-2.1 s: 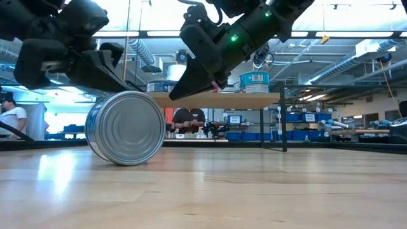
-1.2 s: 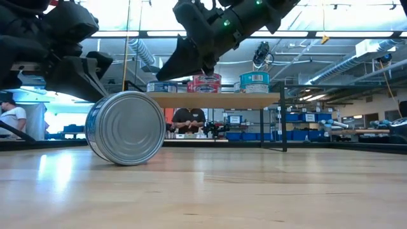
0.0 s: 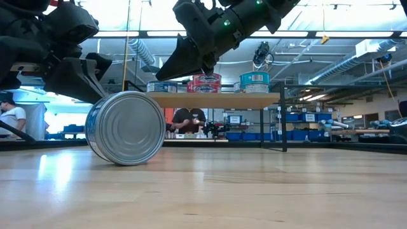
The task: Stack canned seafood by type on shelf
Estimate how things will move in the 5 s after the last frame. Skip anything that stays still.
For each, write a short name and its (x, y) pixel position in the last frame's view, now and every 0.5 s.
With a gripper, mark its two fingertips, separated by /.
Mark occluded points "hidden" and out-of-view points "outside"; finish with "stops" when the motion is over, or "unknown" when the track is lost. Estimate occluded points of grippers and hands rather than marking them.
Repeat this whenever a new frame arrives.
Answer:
blue seafood can: (125, 128) (125, 128) (125, 128) (125, 128) (125, 128) (125, 128) (125, 128) (125, 128) (129, 128) (136, 127) (143, 117)
robot's left gripper: (107, 105)/(106, 105) (105, 107)/(105, 107) (104, 108)/(104, 108) (104, 108)/(104, 108) (104, 108)/(104, 108) (104, 108)/(104, 108) (105, 108)/(104, 108) (105, 108)/(104, 108) (105, 108)/(105, 108) (105, 108)/(105, 108) (114, 98)/(114, 98)
robot's right gripper: (157, 78)/(158, 78) (157, 78)/(158, 78) (157, 78)/(158, 78) (157, 78)/(158, 79) (158, 78)/(159, 79) (150, 67)/(153, 73) (143, 41)/(144, 60) (125, 56)/(131, 72) (129, 98)/(133, 101) (131, 104)/(133, 108) (144, 100)/(146, 96)

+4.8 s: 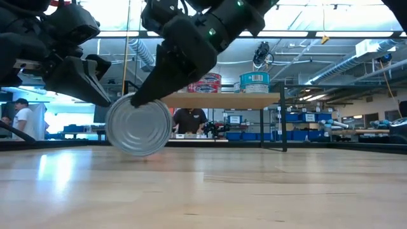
blue seafood can: (139, 124) (148, 106) (158, 89) (168, 71) (165, 74) (163, 76) (164, 77) (165, 77) (165, 77) (163, 77) (160, 77)
robot's left gripper: (108, 105)/(107, 105) (116, 97)/(114, 97) (96, 83)/(93, 82) (101, 82)/(99, 81) stops
robot's right gripper: (134, 103)/(136, 104) (160, 73)/(163, 63) (157, 53)/(160, 43) (162, 66)/(165, 57) (159, 69)/(165, 60) (158, 74)/(167, 63) (156, 78)/(168, 71) (156, 67)/(166, 61) (175, 74)/(175, 74) (176, 88)/(176, 88) (170, 86)/(171, 86)

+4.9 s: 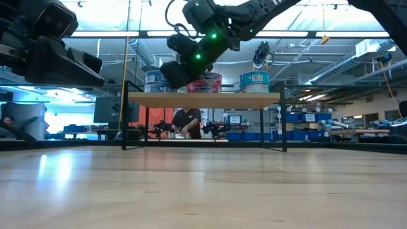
robot's left gripper: (101, 83)/(99, 82) (106, 83)/(105, 83) (110, 79)/(109, 79) (115, 73)/(115, 73) (129, 66)/(129, 66) (132, 54)/(132, 54) (113, 52)/(113, 52) (111, 61)/(111, 61) (113, 60)/(112, 60) (107, 58)/(106, 58) (110, 61)/(110, 61)
robot's right gripper: (172, 87)/(172, 87) (159, 85)/(159, 85) (149, 77)/(149, 77) (174, 71)/(174, 71) (243, 65)/(243, 65) (287, 68)/(287, 68) (292, 66)/(292, 66) (295, 75)/(295, 75) (306, 69)/(306, 69) (319, 58)/(319, 58) (318, 57)/(318, 58)

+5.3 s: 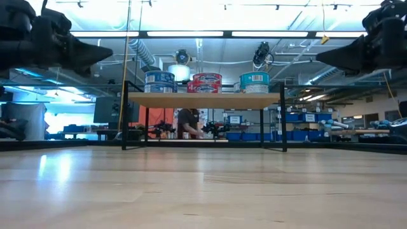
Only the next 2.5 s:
robot's left gripper: (111, 53)/(111, 53) (115, 76)/(115, 76) (116, 85)/(116, 85) (117, 81)/(117, 81) stops

